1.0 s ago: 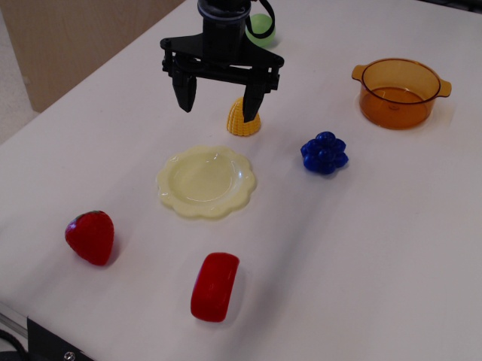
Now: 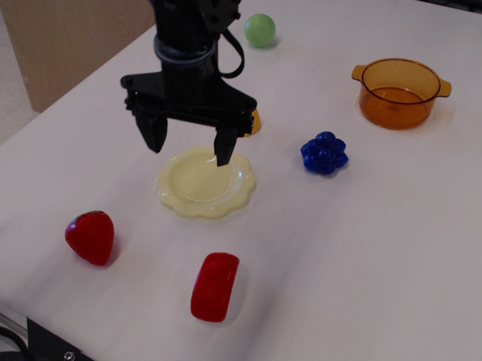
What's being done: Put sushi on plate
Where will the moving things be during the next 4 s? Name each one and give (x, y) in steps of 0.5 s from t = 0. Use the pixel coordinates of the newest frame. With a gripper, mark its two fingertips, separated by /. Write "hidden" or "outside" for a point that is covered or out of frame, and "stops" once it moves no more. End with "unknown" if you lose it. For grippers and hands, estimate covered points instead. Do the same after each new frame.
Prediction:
red toy sushi: (215, 287) (215, 287) (207, 287) (208, 278) (211, 234) (209, 164) (211, 159) (210, 174) (210, 174)
black robot gripper: (157, 152)/(221, 165) (161, 223)/(228, 242) (160, 273)/(228, 297) (173, 283)/(234, 303) (191, 236)/(234, 247) (189, 170)/(230, 175) (192, 166)/(232, 168) (177, 168)/(239, 169) (200, 173)/(266, 181)

